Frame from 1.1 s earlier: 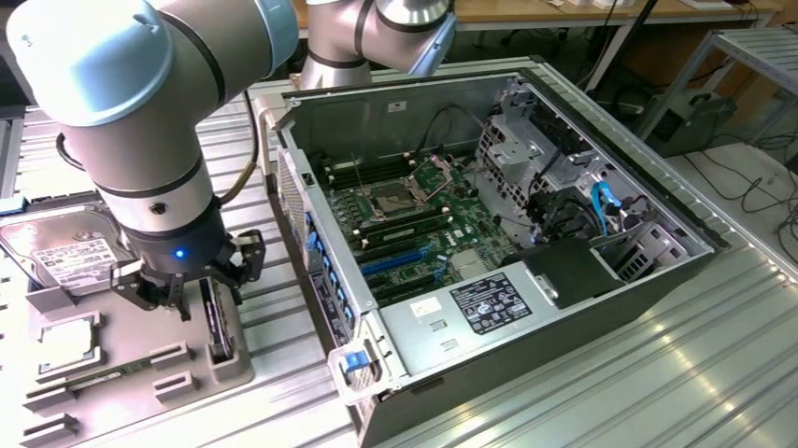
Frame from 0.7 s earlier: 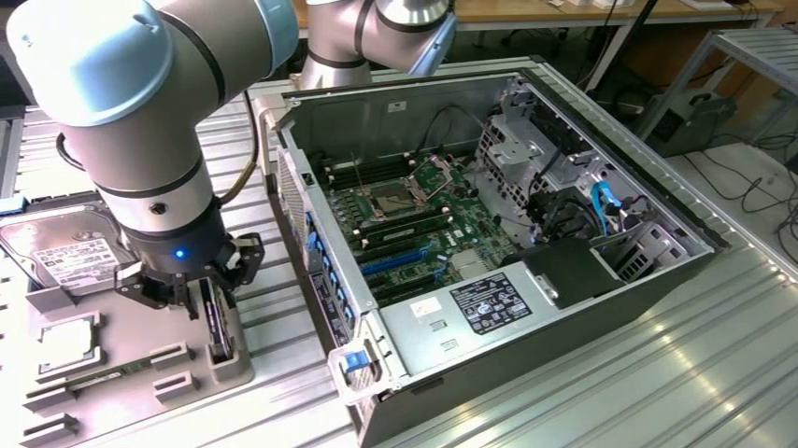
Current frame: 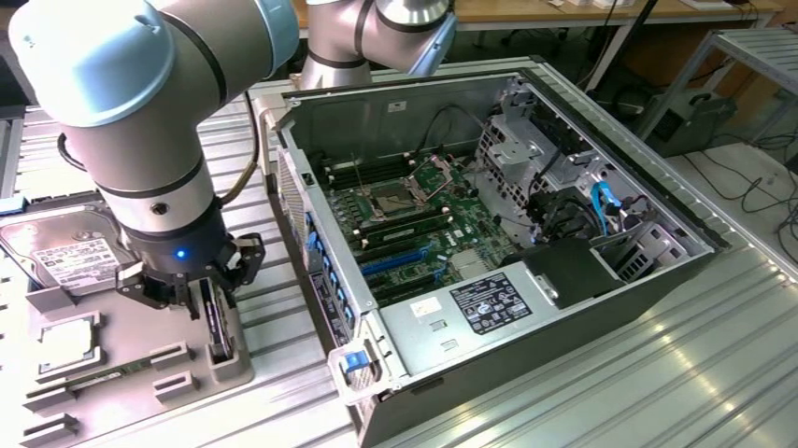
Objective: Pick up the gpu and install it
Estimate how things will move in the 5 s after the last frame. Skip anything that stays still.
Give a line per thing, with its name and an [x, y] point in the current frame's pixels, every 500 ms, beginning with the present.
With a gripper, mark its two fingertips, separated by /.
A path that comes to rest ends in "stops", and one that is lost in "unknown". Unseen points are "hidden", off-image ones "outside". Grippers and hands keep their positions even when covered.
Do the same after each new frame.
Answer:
gripper: [231, 303]/[198, 313] [228, 304]/[204, 311] [228, 304]/[205, 311] [225, 305]/[209, 310] [225, 305]/[209, 310] [224, 304]/[208, 309] [224, 301]/[207, 306] [223, 299]/[206, 304] [222, 296]/[205, 300] stops

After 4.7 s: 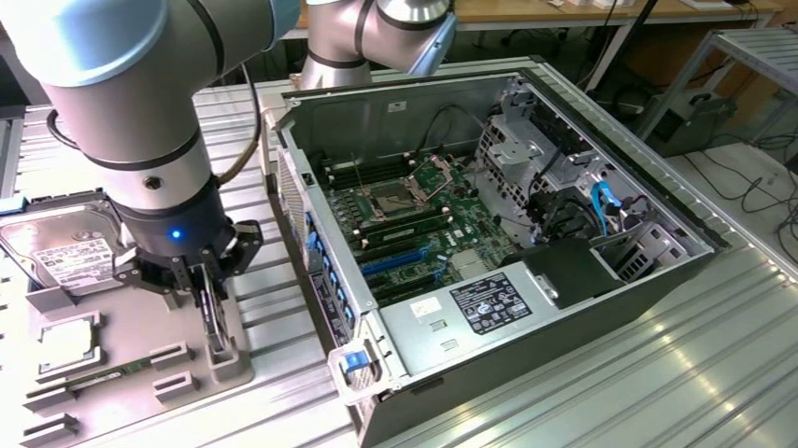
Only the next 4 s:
graphics card: [209, 304] [208, 300] [207, 297] [206, 297] [206, 296] [204, 295] [204, 292] [202, 289] [201, 286]
gripper: [221, 295]/[205, 300] [220, 290]/[203, 295] [217, 289]/[200, 294] [217, 288]/[199, 293] [217, 288]/[199, 292] [216, 287]/[199, 292] [215, 284]/[197, 288] [214, 280]/[196, 285] [213, 277]/[195, 282]

